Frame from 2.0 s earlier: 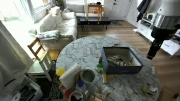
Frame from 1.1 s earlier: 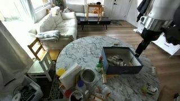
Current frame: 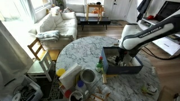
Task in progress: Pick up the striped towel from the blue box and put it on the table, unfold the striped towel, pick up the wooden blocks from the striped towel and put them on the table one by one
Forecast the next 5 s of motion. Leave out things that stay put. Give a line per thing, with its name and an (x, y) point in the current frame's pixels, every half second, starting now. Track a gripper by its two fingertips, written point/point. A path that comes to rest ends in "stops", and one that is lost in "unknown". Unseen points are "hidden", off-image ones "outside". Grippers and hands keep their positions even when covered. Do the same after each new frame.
striped towel: (116, 61) (116, 61) (116, 61) (116, 61) (116, 61) (117, 59) (121, 56) (127, 53) (127, 68) (127, 84) (126, 91)
gripper: (121, 60)/(117, 64) (117, 60)/(112, 64) (115, 63)/(111, 66) (113, 63)/(111, 65) (114, 62)/(112, 64) (118, 55)/(116, 57) (122, 51)/(120, 52) (128, 44)/(126, 46) (137, 57)/(136, 59) (132, 79)/(131, 82) (126, 86)/(124, 89)

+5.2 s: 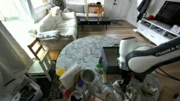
gripper: (126, 88)/(124, 91) (126, 88)/(121, 92) (135, 84)/(124, 88) (134, 84)/(123, 88) (134, 88)/(120, 88) (137, 93)/(123, 92) (131, 95)/(122, 93) (127, 95)/(126, 95) (126, 92)/(126, 92) (119, 81)/(118, 81) (111, 76)/(111, 76)

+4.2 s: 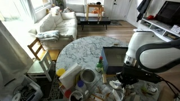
gripper: (123, 88)/(123, 87) (116, 79)/(115, 79) (112, 75)/(109, 75) (123, 80)/(113, 80) (134, 86)/(124, 91) (133, 90)/(126, 97) (129, 90)/(122, 97) (127, 89)/(122, 94) (125, 89)/(122, 92) (127, 86)/(121, 91) (128, 87)/(123, 92)

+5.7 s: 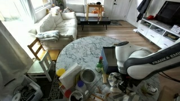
wooden block: (127, 88) (127, 88) (127, 88) hidden hidden hidden (120, 86) stops
gripper: (131, 86)/(125, 92) (131, 89)/(127, 93) (132, 87)/(125, 95) (130, 89)/(125, 95) (128, 91)/(125, 93) (126, 87)/(123, 89) (125, 86)/(122, 88) (125, 87)/(124, 88) (127, 86)/(123, 90) (128, 86)/(122, 92) (126, 88)/(123, 91)

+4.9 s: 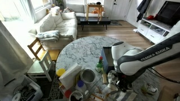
wooden block: (120, 86) (119, 86) (119, 87) (121, 84) (135, 84) (146, 85) (144, 84) (143, 81) (138, 80) (138, 81) (138, 81)
gripper: (126, 89)/(124, 91) (125, 87)/(122, 89) (124, 88)/(122, 89) (126, 84)/(124, 85) (144, 84)/(142, 86) (156, 84)/(155, 86) (152, 84)/(152, 86) (149, 79)/(148, 81) (142, 78)/(142, 80) (142, 78)/(142, 80) (144, 75)/(144, 83)

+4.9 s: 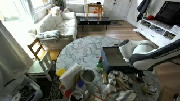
gripper: (143, 76)/(143, 82) (145, 81)/(141, 89) (135, 86)/(130, 92) (130, 86)/(124, 92) (127, 88)/(121, 94) (125, 86)/(119, 92) (126, 86)/(120, 93) (125, 85)/(119, 90) (124, 84)/(119, 89) (122, 83)/(118, 87) (121, 83)/(119, 85)

